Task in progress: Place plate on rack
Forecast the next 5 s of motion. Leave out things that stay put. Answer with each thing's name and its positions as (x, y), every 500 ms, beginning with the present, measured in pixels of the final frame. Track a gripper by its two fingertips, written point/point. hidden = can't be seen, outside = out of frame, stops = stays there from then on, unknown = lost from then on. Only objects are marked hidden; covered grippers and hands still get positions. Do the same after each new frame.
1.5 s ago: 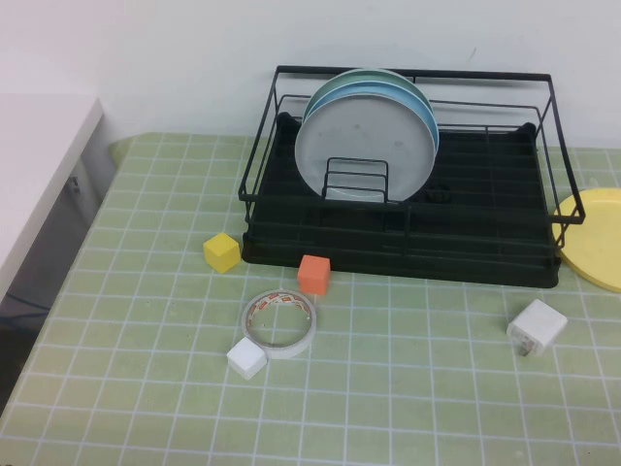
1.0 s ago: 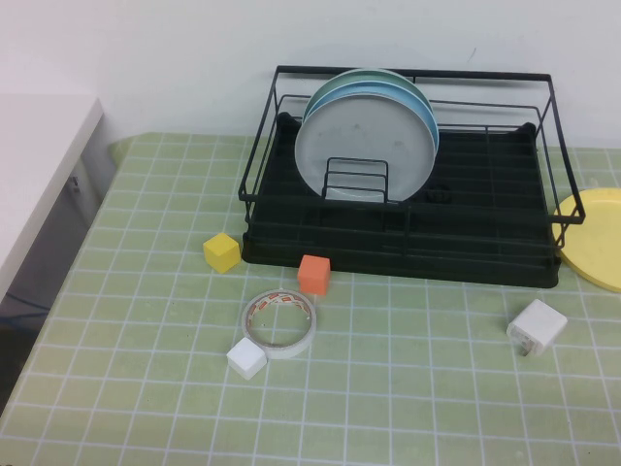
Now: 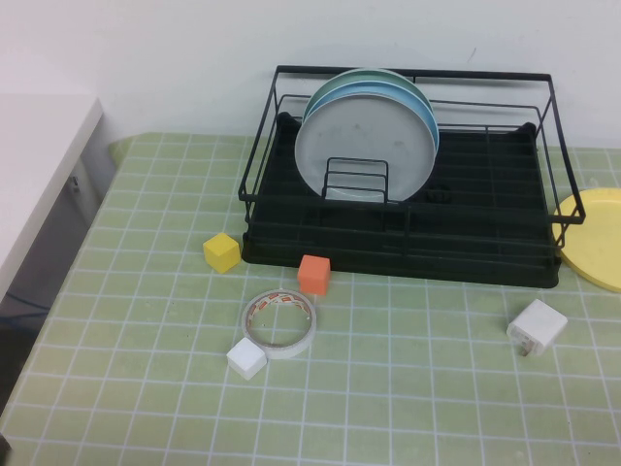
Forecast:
yellow plate: (619, 241) (619, 241) (619, 241) (619, 241) (619, 241) (619, 241) (619, 241) (619, 241) (619, 241) (615, 227) (619, 205)
robot's left gripper: outside outside outside outside (71, 317)/(71, 317) (111, 430)/(111, 430) (103, 415)/(104, 415) (95, 407)/(96, 407) (93, 407)/(93, 407) (97, 411)/(97, 411) (111, 414)/(111, 414)

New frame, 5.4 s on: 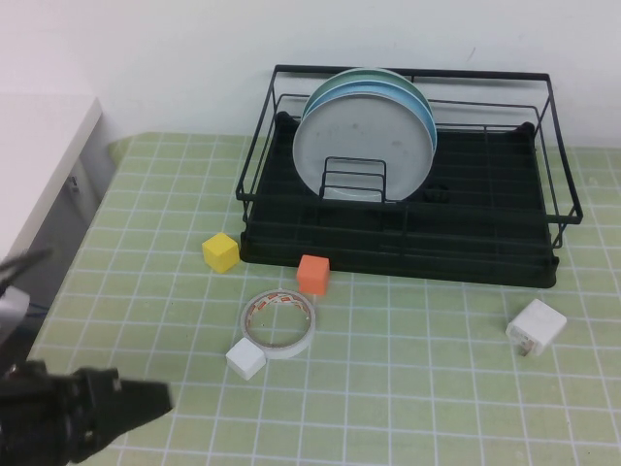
yellow plate: hidden (352, 282) (309, 300) (271, 316) (279, 317) (271, 199) (264, 81) (337, 108) (366, 122) (362, 132) (353, 150)
robot's left gripper: (165, 398)/(165, 398) (192, 336)/(210, 305) (193, 342)/(213, 326) (189, 338)/(194, 337) (182, 320)/(188, 325) (132, 140)/(139, 150) (216, 39)/(221, 49) (327, 70)/(330, 78) (344, 82)/(347, 89) (341, 113)/(344, 120) (338, 91)/(355, 123)
robot's right gripper: outside (565, 181)/(566, 181) (408, 271)/(409, 271) (370, 281)/(374, 279) (346, 267)/(386, 231) (505, 301)/(506, 300) (528, 409)/(528, 409) (514, 389)/(515, 389) (521, 399)/(522, 399) stops

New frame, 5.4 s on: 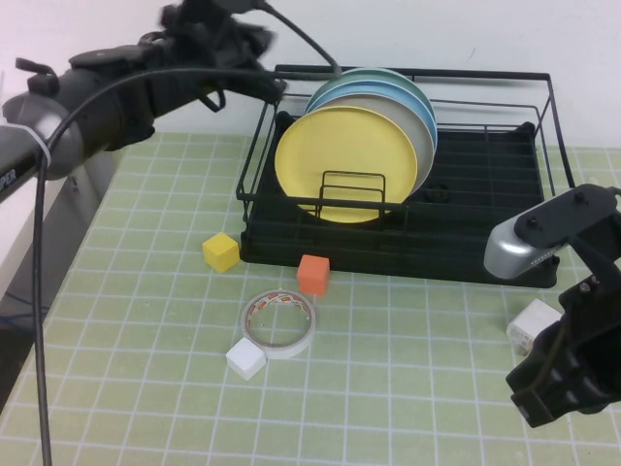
yellow plate: (346, 164) (346, 164) (346, 164) (357, 165) (366, 166) stops
robot's left gripper: (280, 30)/(284, 32) (283, 104)/(283, 104) (319, 139)/(319, 139) (289, 97)/(289, 97) (328, 114)/(328, 114) outside (66, 58)/(66, 58) outside (24, 319)/(25, 319) (26, 346)/(26, 347) outside
robot's right gripper: (518, 389)/(518, 389) (520, 394)/(520, 394) (521, 399)/(522, 399) (527, 401)/(527, 401) (533, 399)/(533, 399) outside outside outside stops

